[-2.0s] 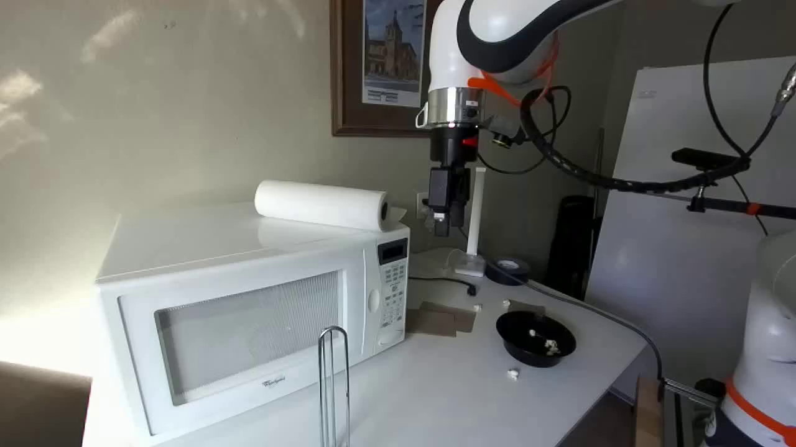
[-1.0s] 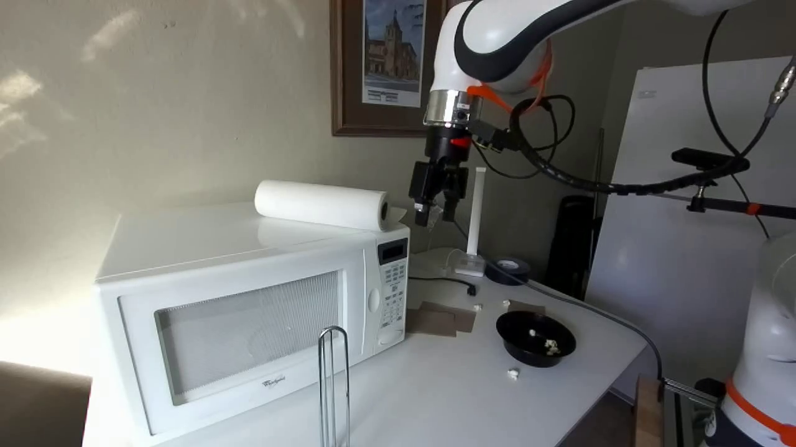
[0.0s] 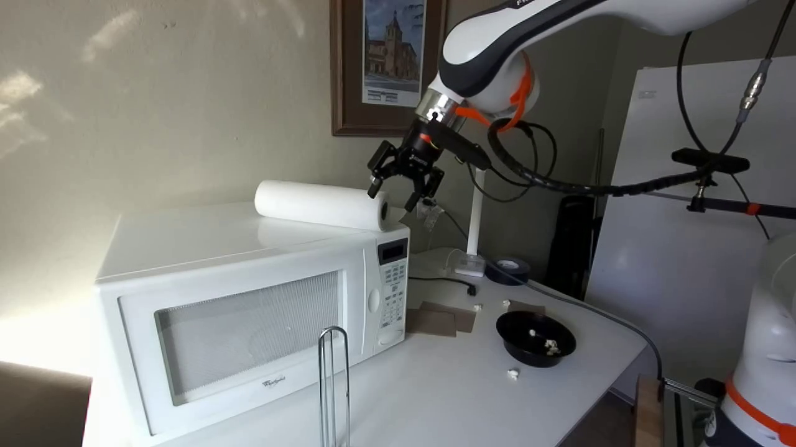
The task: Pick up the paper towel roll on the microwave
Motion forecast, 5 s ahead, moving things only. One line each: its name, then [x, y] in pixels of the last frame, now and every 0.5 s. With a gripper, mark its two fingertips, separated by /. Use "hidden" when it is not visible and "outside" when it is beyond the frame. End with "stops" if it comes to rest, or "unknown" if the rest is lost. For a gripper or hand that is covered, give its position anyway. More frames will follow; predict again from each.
white paper towel roll: [321, 205] [321, 205] [320, 205] [316, 206] [317, 204] [326, 197] [336, 188] [344, 181] [351, 174] [356, 167] [353, 163]
gripper: [407, 211]/[373, 199] [395, 209]/[362, 192] [389, 210]/[358, 189] [377, 210]/[360, 197] [375, 205]/[367, 199] [379, 189]/[372, 185] [393, 168]/[387, 166] [403, 150]/[397, 149] [402, 139]/[396, 140] [397, 123]/[392, 125] [390, 116]/[386, 119]

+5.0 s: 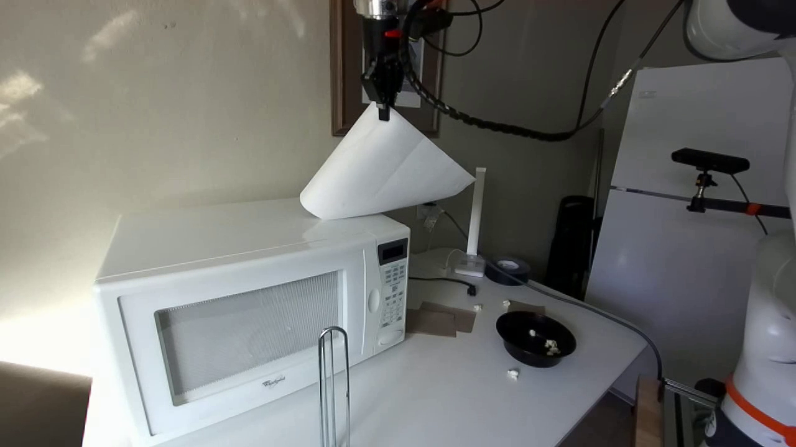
white paper towel roll: [353, 163] [352, 161] [355, 156] [358, 150] [362, 146] [366, 149] [366, 153] stops
gripper: [390, 116]/[386, 119] [389, 115]/[385, 118] [383, 92]/[381, 96] [374, 89]/[374, 93] [376, 86]/[377, 91] [377, 90]/[380, 94] [376, 92]/[380, 97] [368, 80]/[384, 96] [370, 45]/[384, 66] [374, 24]/[376, 39] outside/[377, 2]

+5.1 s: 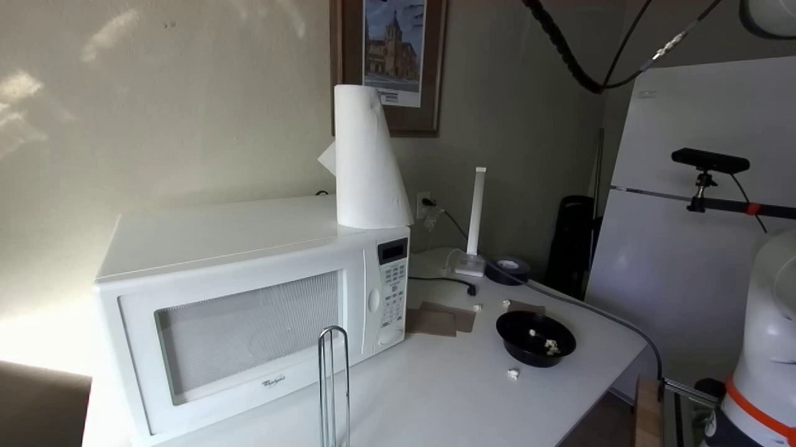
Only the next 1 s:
gripper: outside/[381, 0] [407, 21]/[402, 29] [415, 33]/[408, 42]

